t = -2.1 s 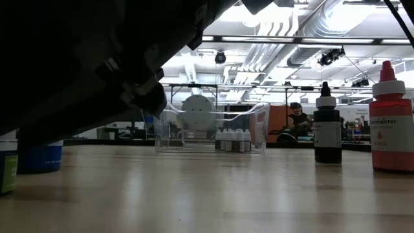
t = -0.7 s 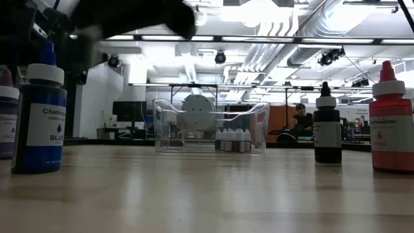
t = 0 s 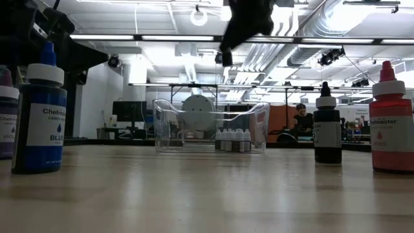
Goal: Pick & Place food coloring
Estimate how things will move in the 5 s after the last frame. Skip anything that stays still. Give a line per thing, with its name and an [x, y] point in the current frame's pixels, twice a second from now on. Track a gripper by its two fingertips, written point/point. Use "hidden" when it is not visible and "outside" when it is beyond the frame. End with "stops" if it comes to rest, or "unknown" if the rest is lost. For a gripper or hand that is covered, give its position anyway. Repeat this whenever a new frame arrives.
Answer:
small green food coloring bottle: [227, 56] [229, 81] [213, 95] [200, 112] [201, 116] [204, 124] [207, 134] [208, 135] [210, 137] stops
robot's right gripper: [220, 49]/[222, 50] [225, 77]/[226, 78] [209, 92]/[211, 93] [197, 109]/[199, 110] [200, 115]/[203, 116] [202, 126]/[205, 127] [203, 133]/[206, 134] stops

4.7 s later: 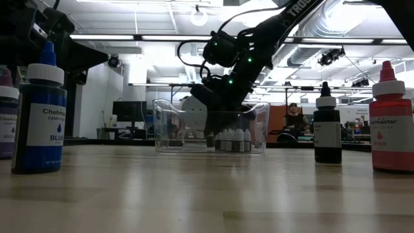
robot's right gripper: [206, 135]/[210, 136] [202, 136]/[206, 137] [201, 134]/[210, 137] [198, 108]/[207, 113] [243, 58]/[249, 65] [310, 50]/[314, 59] [306, 60]/[313, 69] [316, 72]/[325, 78] [317, 86]/[328, 92] [323, 98]/[337, 102] [315, 106]/[331, 110]

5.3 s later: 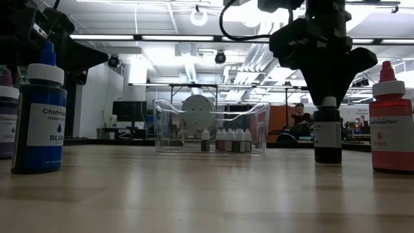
black food coloring bottle: [327, 127] [325, 127] [322, 127] [299, 104] [270, 75] [232, 58] [198, 61] [207, 106] [211, 114] [215, 121] [218, 127]
robot's right gripper: [319, 106]/[334, 109] [324, 107]/[334, 109] [321, 108]/[329, 109] [314, 105]/[323, 107] [286, 74]/[294, 79] [237, 29]/[243, 35] [196, 47]/[200, 52] [211, 94]/[215, 96] [218, 99]/[223, 101] [219, 110]/[224, 111] [221, 111]/[223, 112]

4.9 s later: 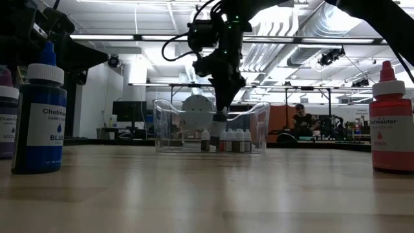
robot's right gripper: [221, 111]/[223, 112] [220, 111]/[223, 112] [219, 111]/[222, 111] [221, 94]/[225, 95] [244, 58]/[249, 61] [295, 67]/[300, 72] [346, 80]/[339, 86] [389, 50]/[361, 69] [404, 52]/[365, 73] [410, 69]/[370, 87] outside/[377, 97]

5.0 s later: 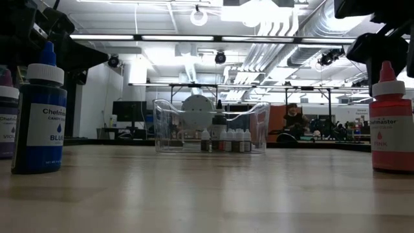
pink food coloring bottle: [391, 124] [391, 124] [391, 124] [391, 124] [382, 124] [344, 113] [280, 75] [243, 51] [238, 66] [241, 90] [244, 114]
robot's right gripper: outside/[377, 97] [398, 83]/[372, 96] [400, 88]/[375, 100] [401, 90]/[383, 99] [386, 92]/[374, 98] [349, 85]/[343, 92] [284, 53]/[285, 61] [245, 28]/[249, 34] [234, 47]/[240, 50] [242, 75]/[249, 77] [239, 96]/[246, 96]

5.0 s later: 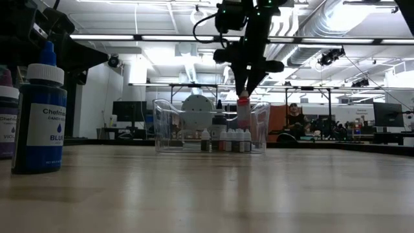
pink food coloring bottle: [244, 114] [243, 119] [242, 125] [241, 128] stops
robot's right gripper: [239, 96]/[246, 96] [239, 103]/[245, 103] [235, 116]/[242, 117] [237, 117]/[244, 117] [234, 112]/[245, 114] [233, 80]/[244, 83] [232, 38]/[239, 48] [267, 37]/[270, 50] [318, 38]/[315, 53] [326, 49]/[324, 58] [331, 30]/[329, 32]

